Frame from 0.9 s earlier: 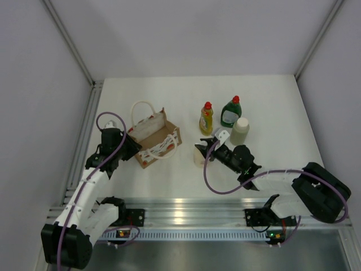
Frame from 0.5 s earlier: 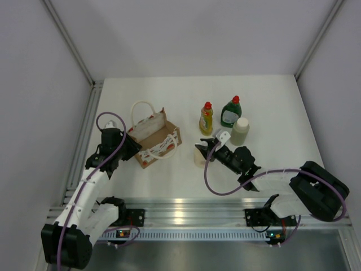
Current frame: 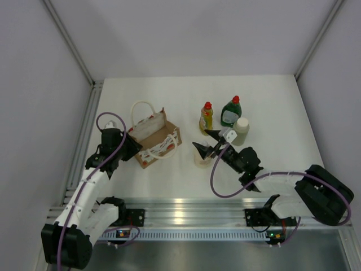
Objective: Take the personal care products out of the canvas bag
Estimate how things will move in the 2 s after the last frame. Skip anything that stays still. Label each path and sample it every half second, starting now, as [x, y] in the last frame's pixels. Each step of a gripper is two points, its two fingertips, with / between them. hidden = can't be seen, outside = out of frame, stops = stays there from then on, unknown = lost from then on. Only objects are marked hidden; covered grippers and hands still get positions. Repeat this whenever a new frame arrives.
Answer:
left gripper: [137, 144]/[142, 148] [128, 128]/[143, 141] [111, 116]/[130, 136] [95, 133]/[115, 154] [91, 137]/[112, 158]
right gripper: [193, 143]/[205, 130] [199, 129]/[219, 117] [225, 143]/[228, 128] [257, 154]/[259, 137] [266, 158]/[269, 140]

